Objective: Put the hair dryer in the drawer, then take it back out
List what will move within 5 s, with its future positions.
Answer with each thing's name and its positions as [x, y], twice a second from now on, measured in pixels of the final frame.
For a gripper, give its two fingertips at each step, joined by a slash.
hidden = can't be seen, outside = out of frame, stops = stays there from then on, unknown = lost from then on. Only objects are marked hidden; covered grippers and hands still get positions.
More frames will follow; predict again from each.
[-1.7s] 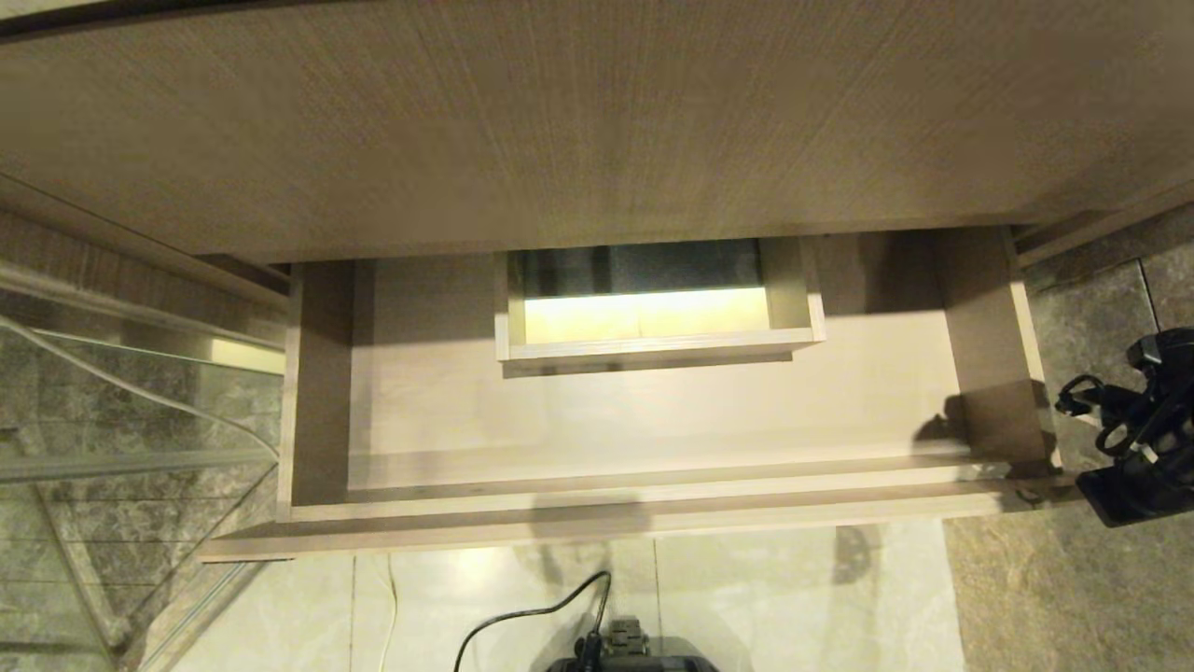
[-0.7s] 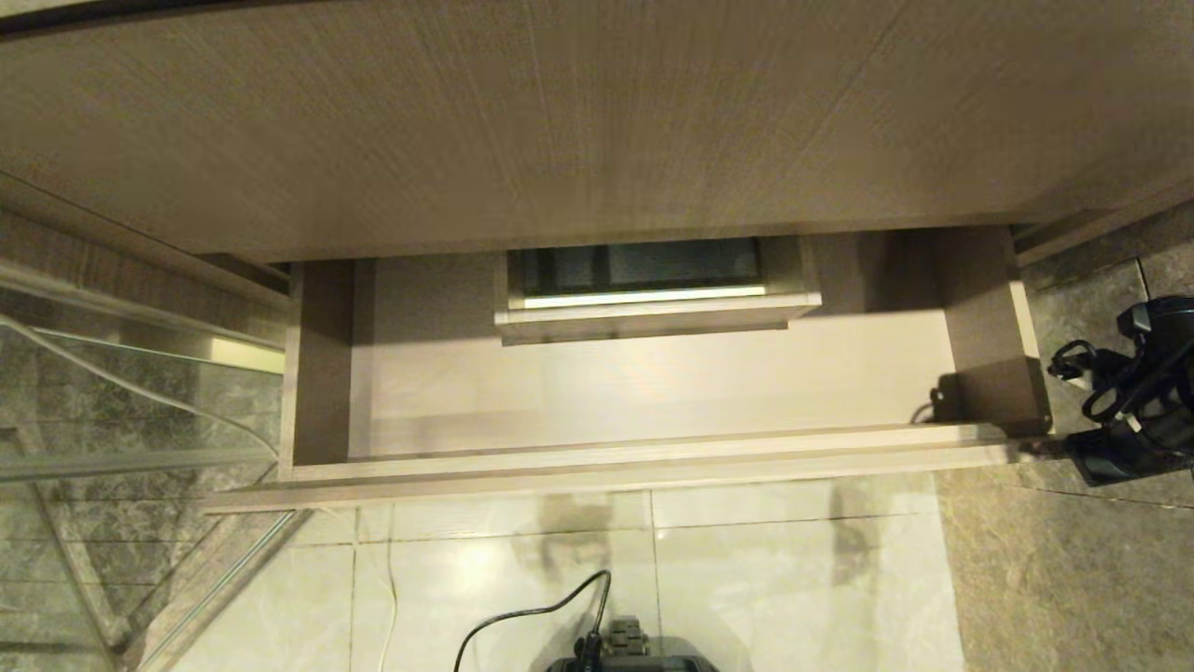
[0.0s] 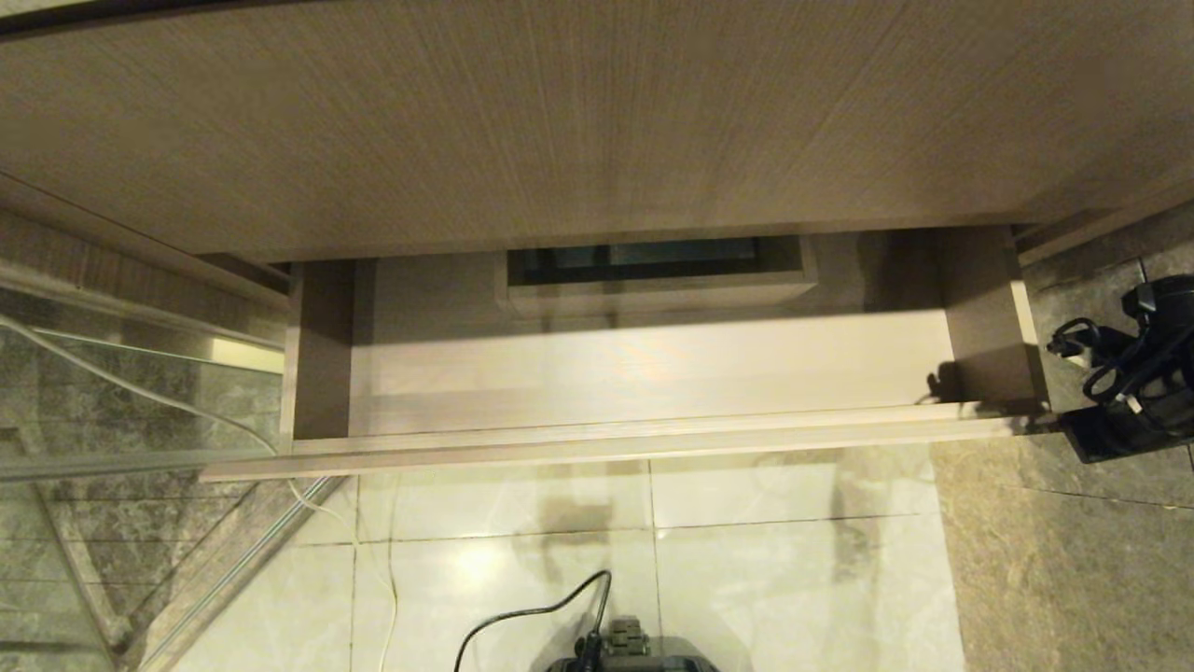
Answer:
light wooden drawer: [657, 323] [657, 322] [657, 320] [657, 321] [659, 349] [663, 393] [666, 424] stops
robot's right gripper: [1083, 450]/[1085, 450] [1086, 433]/[1089, 433] [1092, 433]/[1094, 432] [1110, 454]/[1113, 454] [1082, 479]/[1084, 479] [1094, 540]/[1096, 540] [1099, 564]/[1101, 564] [1138, 616]/[1140, 615] [1158, 661]/[1161, 660] outside outside

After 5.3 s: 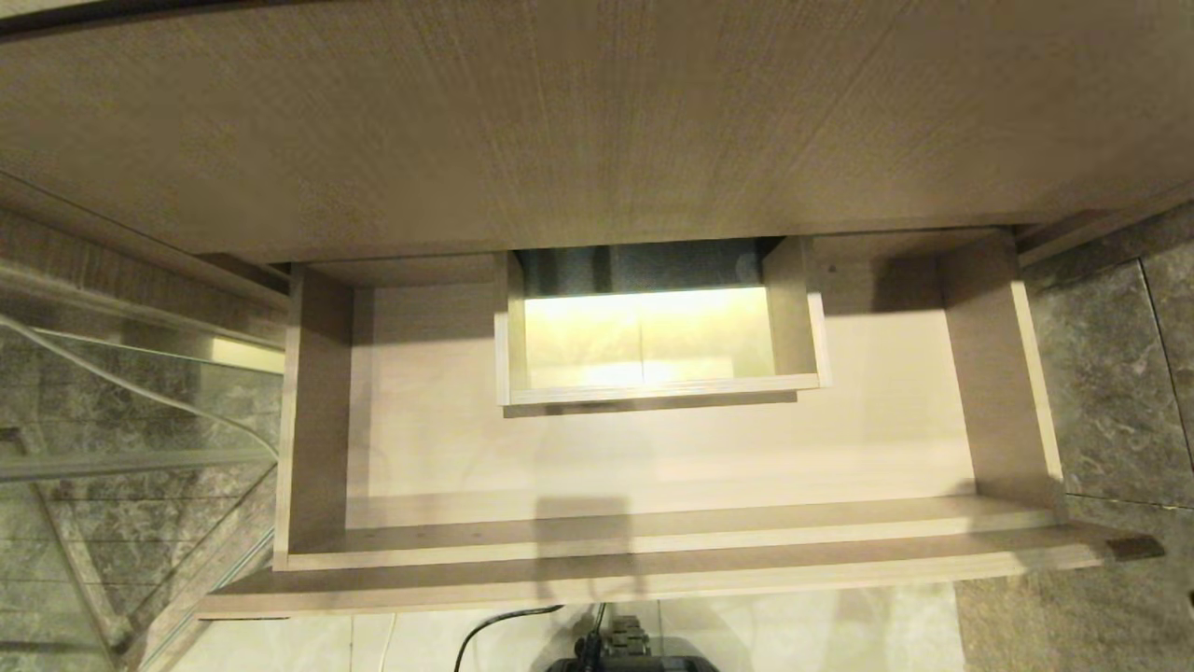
light wooden drawer: [666, 424] [666, 424] [666, 424] [664, 407] [662, 388] [658, 329] [655, 286] [653, 275] [652, 265] stops
robot's right gripper: outside [1181, 611]/[1184, 611] [1154, 585]/[1157, 585] [1141, 562]/[1144, 562] [1124, 520]/[1127, 520] [1084, 446]/[1087, 446] [1061, 366]/[1064, 367] [1074, 398]/[1076, 398] [1089, 407]/[1092, 407] [1104, 444]/[1106, 443] [1141, 505]/[1144, 505]

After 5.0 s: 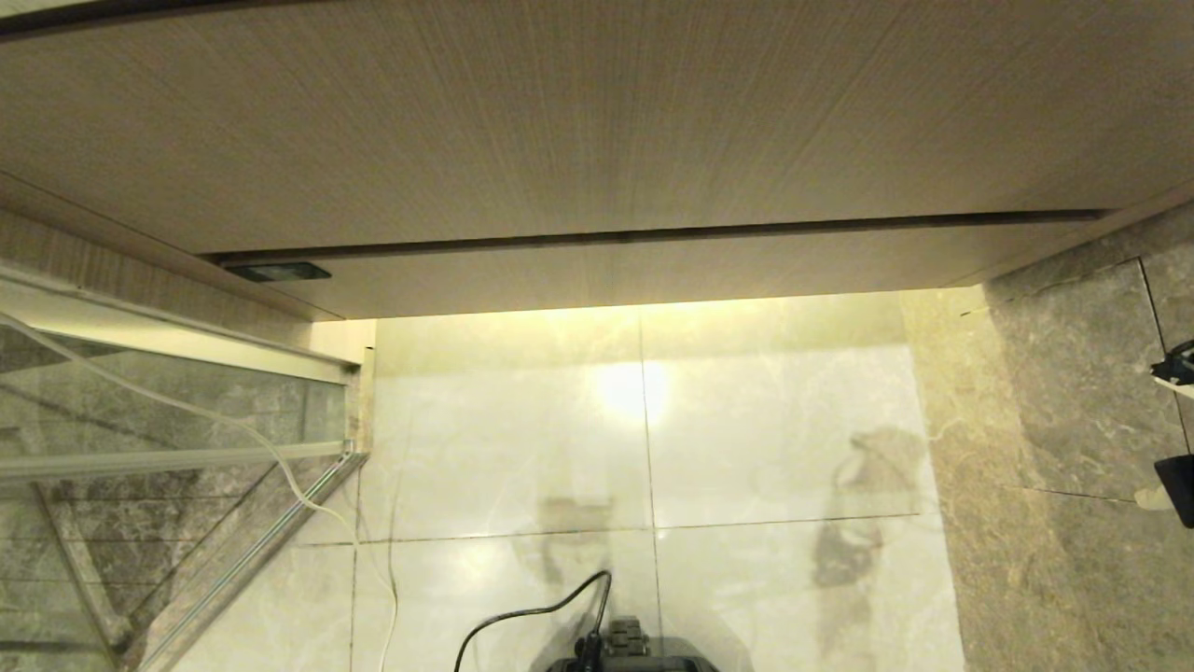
robot's right gripper: [1141, 505]/[1144, 505] [1148, 489]/[1150, 488] [1072, 454]/[1072, 450] [1080, 415]/[1080, 412] [996, 406]/[994, 394] [923, 370]/[914, 305] [921, 380]/[912, 294] [878, 381]/[886, 287] [852, 368]/[869, 275] [817, 338]/[835, 246] [815, 316]/[838, 227]

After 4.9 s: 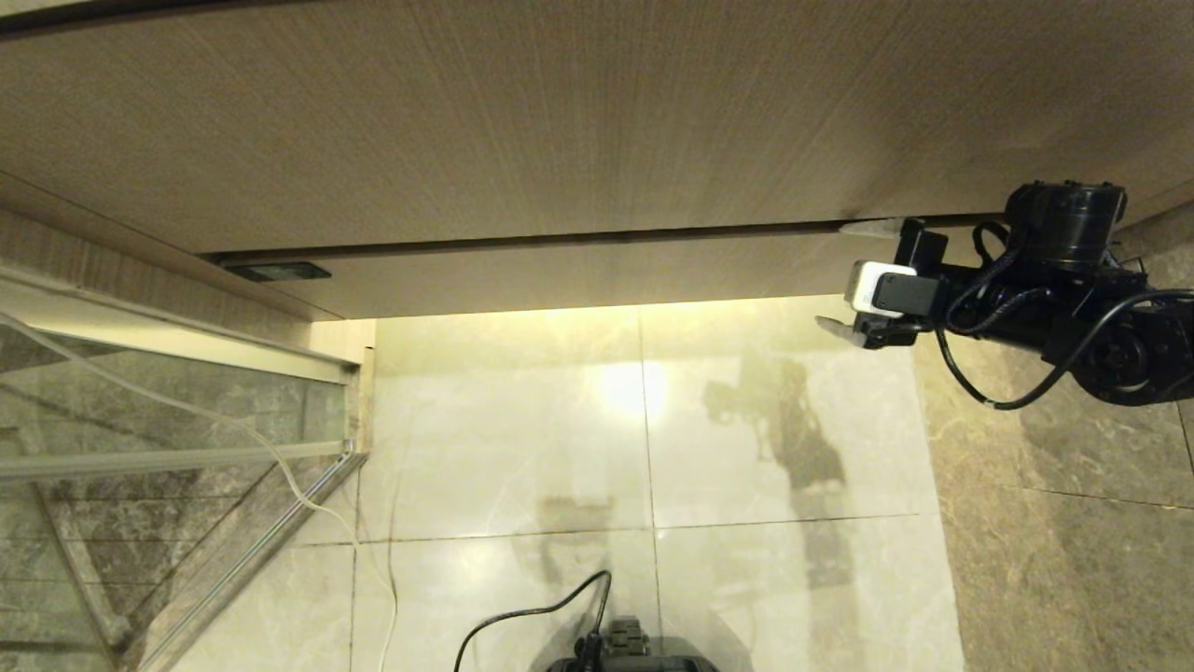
robot's right gripper: [816, 318]/[838, 229] [816, 313]/[839, 225] [816, 316]/[839, 228] [813, 320]/[836, 233] [816, 309]/[841, 223] [815, 307]/[841, 221] [813, 319]/[836, 235] [816, 340]/[835, 257] [829, 324]/[852, 239] [832, 315]/[854, 226] [821, 307]/[846, 218]

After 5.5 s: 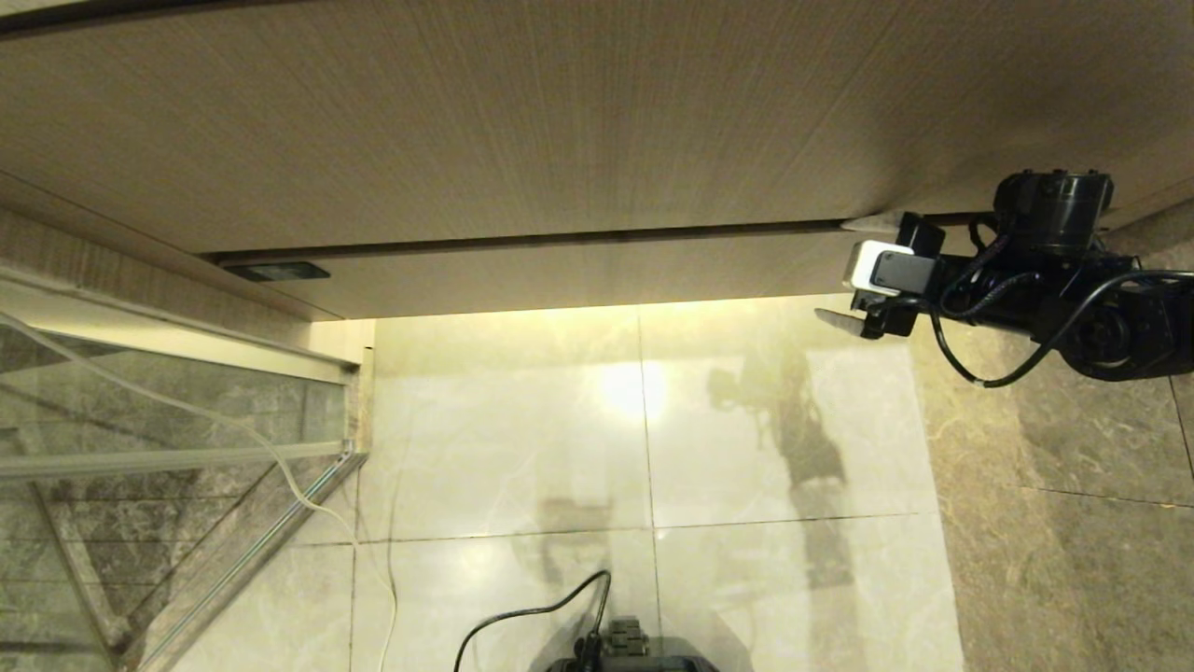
robot's right gripper: [816, 306]/[842, 219] [814, 325]/[837, 240] [821, 332]/[843, 247] [830, 339]/[854, 251] [807, 349]/[828, 260] [798, 335]/[822, 246] [804, 312]/[834, 223] [800, 317]/[828, 229] [797, 309]/[827, 223] [803, 308]/[833, 225] [809, 310]/[841, 228]

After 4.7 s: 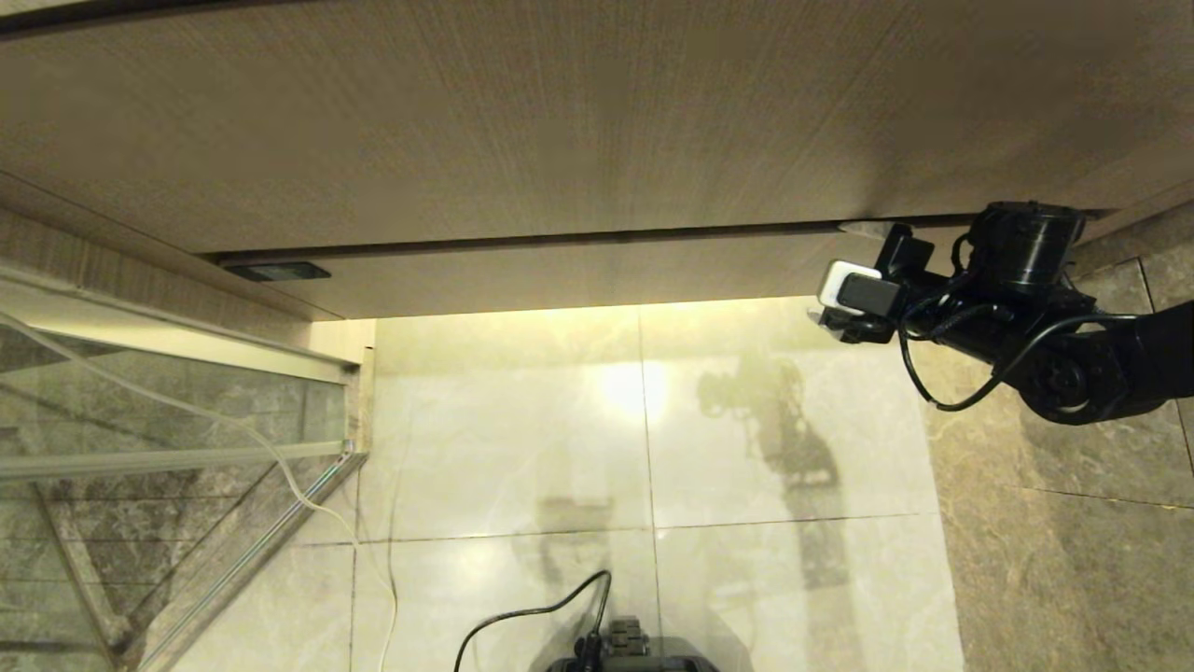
robot's right gripper: [805, 309]/[836, 227] [812, 312]/[842, 230] [812, 320]/[841, 240] [819, 338]/[845, 258] [827, 360]/[847, 279] [841, 350]/[861, 267] [832, 327]/[856, 239] [823, 313]/[849, 224] [813, 306]/[840, 220] [808, 305]/[837, 221] [806, 317]/[833, 234]

